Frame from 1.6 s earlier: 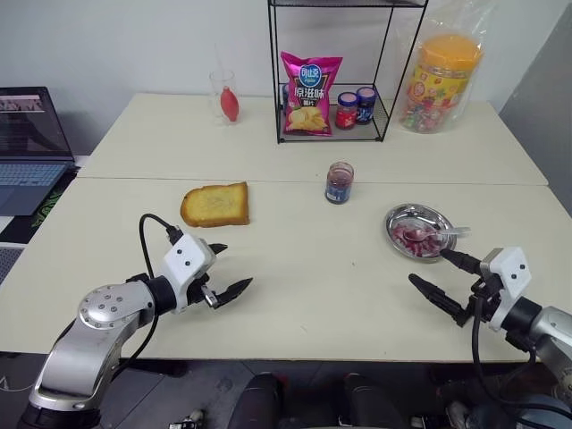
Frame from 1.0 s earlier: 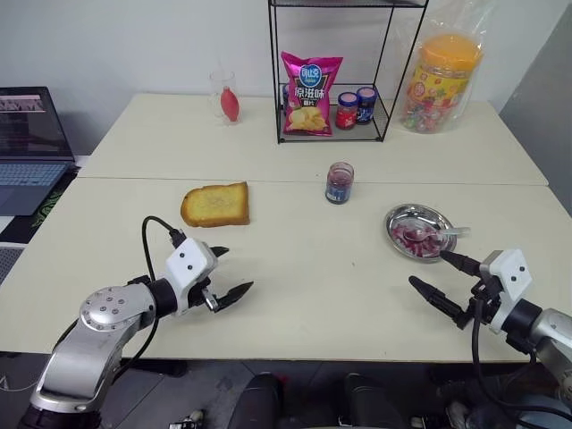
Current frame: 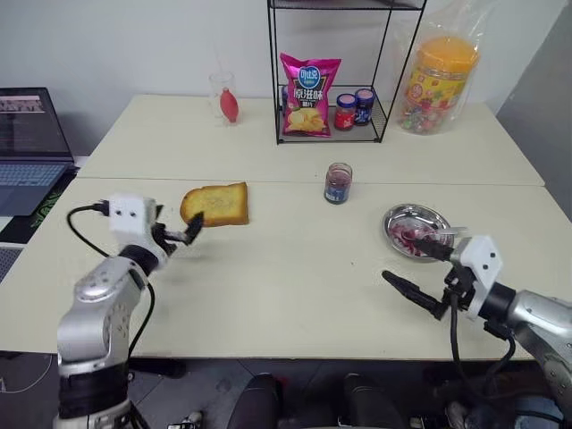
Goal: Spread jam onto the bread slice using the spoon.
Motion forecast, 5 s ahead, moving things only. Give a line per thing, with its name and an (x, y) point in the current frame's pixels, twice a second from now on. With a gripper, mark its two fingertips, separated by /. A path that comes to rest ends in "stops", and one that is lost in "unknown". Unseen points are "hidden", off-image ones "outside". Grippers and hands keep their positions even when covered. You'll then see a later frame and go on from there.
toasted bread slice: (216, 205) (218, 204) (219, 204) (227, 210) (260, 238) (294, 267) (316, 276) stops
left gripper: (163, 206)/(203, 213) (175, 207)/(203, 213) (187, 209)/(203, 213) (207, 217)/(215, 221) (244, 230)/(250, 234) (280, 243)/(285, 247) (307, 240)/(311, 245) (311, 224)/(314, 239) (305, 203)/(307, 227) (318, 219)/(318, 258) (330, 231)/(328, 282)
right gripper: (413, 242)/(382, 273) (393, 235)/(364, 267) (374, 228)/(347, 262) (366, 230)/(341, 265) (377, 251)/(354, 290) (388, 272)/(368, 316) (398, 289)/(377, 332) (401, 285)/(378, 327) (415, 259)/(385, 297) (441, 236)/(426, 258) (458, 217)/(456, 227)

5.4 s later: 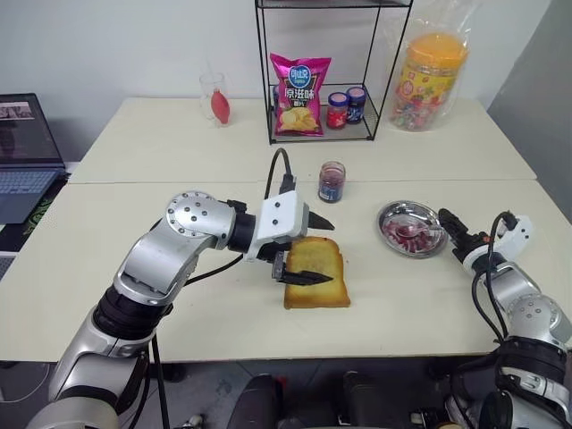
small metal spoon: (426, 230) (425, 228) (426, 222) (419, 161) (341, 120) (329, 145) (328, 163) (327, 168) (329, 165) (332, 159) (333, 156)
left gripper: (335, 229)/(333, 279) (334, 229)/(333, 278) (333, 227)/(332, 276) (274, 190)/(296, 226) (252, 181)/(282, 208) (247, 181)/(279, 207) (248, 183)/(279, 209) (254, 183)/(285, 209) (255, 179)/(286, 207) stops
right gripper: (442, 211)/(442, 222) (442, 211)/(441, 221) (451, 205)/(450, 212) (450, 131)/(447, 141) (351, 84)/(353, 96) (332, 114)/(334, 120) (327, 132)/(330, 138) (327, 141)/(330, 145) (336, 140)/(336, 148) (342, 137)/(343, 145) (346, 134)/(347, 143)

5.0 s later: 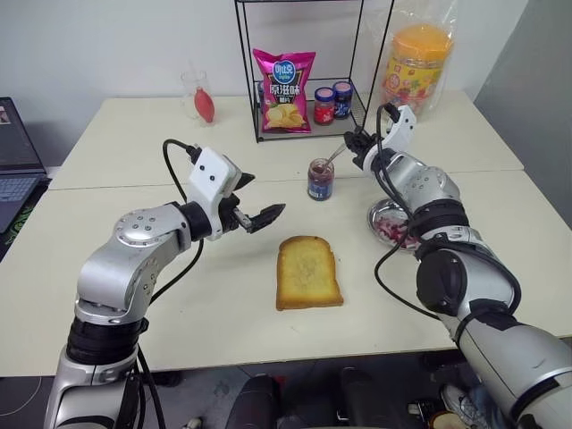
small metal spoon: (333, 156) (334, 151) (335, 151) (335, 150) (337, 151) (344, 150) (341, 139) (316, 219) (309, 247) (296, 251) (298, 243)
left gripper: (256, 177)/(286, 205) (257, 174)/(288, 203) (258, 176)/(288, 204) (260, 177)/(289, 204) (259, 174)/(290, 203) (259, 172)/(289, 199) (248, 190)/(276, 220) (238, 261)/(264, 297) (246, 273)/(265, 315) (248, 269)/(267, 313) (252, 266)/(271, 309)
right gripper: (346, 134)/(347, 143) (348, 126)/(349, 136) (348, 126)/(349, 136) (349, 125)/(350, 135) (355, 128)/(356, 137) (364, 129)/(364, 137) (366, 114)/(365, 123) (328, 188)/(330, 197) (316, 216)/(318, 224) (291, 223)/(293, 229) (291, 220)/(288, 226)

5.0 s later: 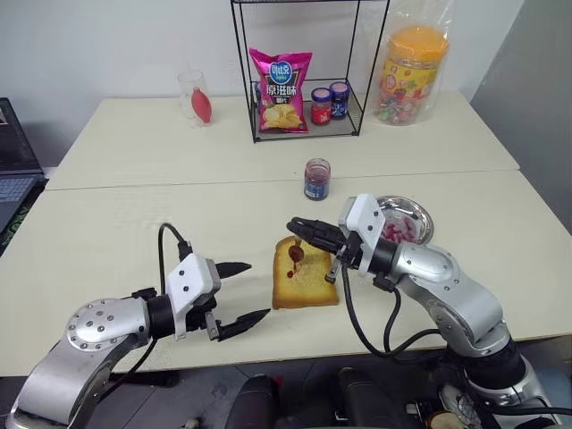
small metal spoon: (298, 243) (306, 238) (311, 246) (312, 256) (316, 265) (318, 270) (325, 269) (322, 252) (327, 237) (335, 245) (339, 225)
left gripper: (252, 266)/(271, 309) (256, 261)/(273, 305) (251, 271)/(268, 315) (252, 272)/(269, 316) (253, 275)/(269, 319) (254, 279)/(270, 325) (255, 281)/(270, 327) (258, 278)/(273, 324) (258, 272)/(274, 317) (257, 272)/(274, 316) (257, 240)/(274, 286)
right gripper: (291, 220)/(288, 226) (300, 216)/(296, 223) (319, 214)/(321, 223) (327, 229)/(328, 238) (337, 238)/(338, 247) (337, 245)/(338, 253) (342, 243)/(344, 250) (339, 223)/(341, 231) (344, 206)/(346, 215) (347, 214)/(349, 222) (356, 194)/(358, 203)

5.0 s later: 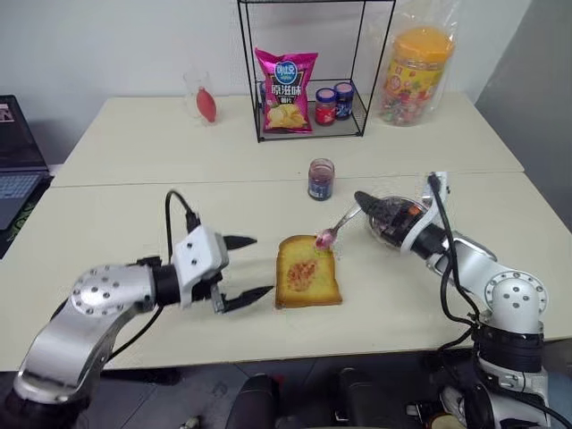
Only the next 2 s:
small metal spoon: (339, 225) (422, 201) (430, 210) (424, 218) (424, 220)
left gripper: (257, 240)/(274, 286) (320, 220)/(333, 265) (353, 198)/(367, 241) (353, 196)/(367, 239) (347, 193)/(362, 235)
right gripper: (356, 194)/(358, 203) (448, 179)/(446, 188) (455, 190)/(454, 199) (441, 199)/(441, 209) (433, 199)/(434, 213)

